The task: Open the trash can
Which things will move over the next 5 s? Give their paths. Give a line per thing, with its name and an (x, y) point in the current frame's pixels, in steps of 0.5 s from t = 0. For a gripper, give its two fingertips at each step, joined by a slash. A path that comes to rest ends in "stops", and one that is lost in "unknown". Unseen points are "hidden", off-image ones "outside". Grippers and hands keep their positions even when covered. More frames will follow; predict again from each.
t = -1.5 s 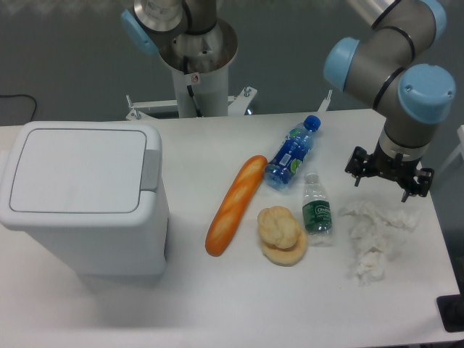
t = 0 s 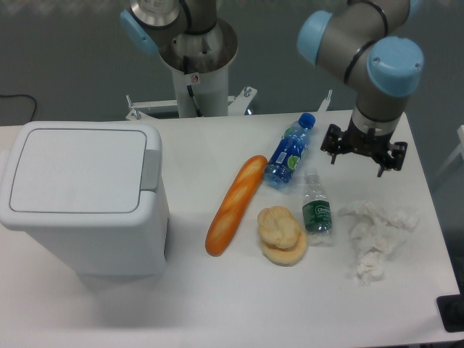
white trash can lid: (78, 170) (78, 170) (78, 170) (78, 170) (78, 170) (78, 170) (78, 170) (78, 170) (78, 170) (72, 166) (30, 133)
gripper: (381, 174)/(338, 162) (344, 163)/(313, 158) (276, 144)/(276, 144) (221, 141)/(221, 141) (187, 159)/(187, 159) (161, 177)/(161, 177) (156, 175)/(156, 175) stops

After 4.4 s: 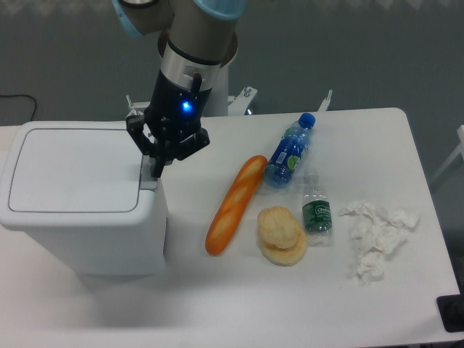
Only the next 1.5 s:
white trash can lid: (77, 170) (32, 132) (18, 141) (14, 144)
gripper: (156, 173)/(156, 173) (156, 174)/(156, 174) (158, 174)/(153, 173) (218, 179)/(164, 174)

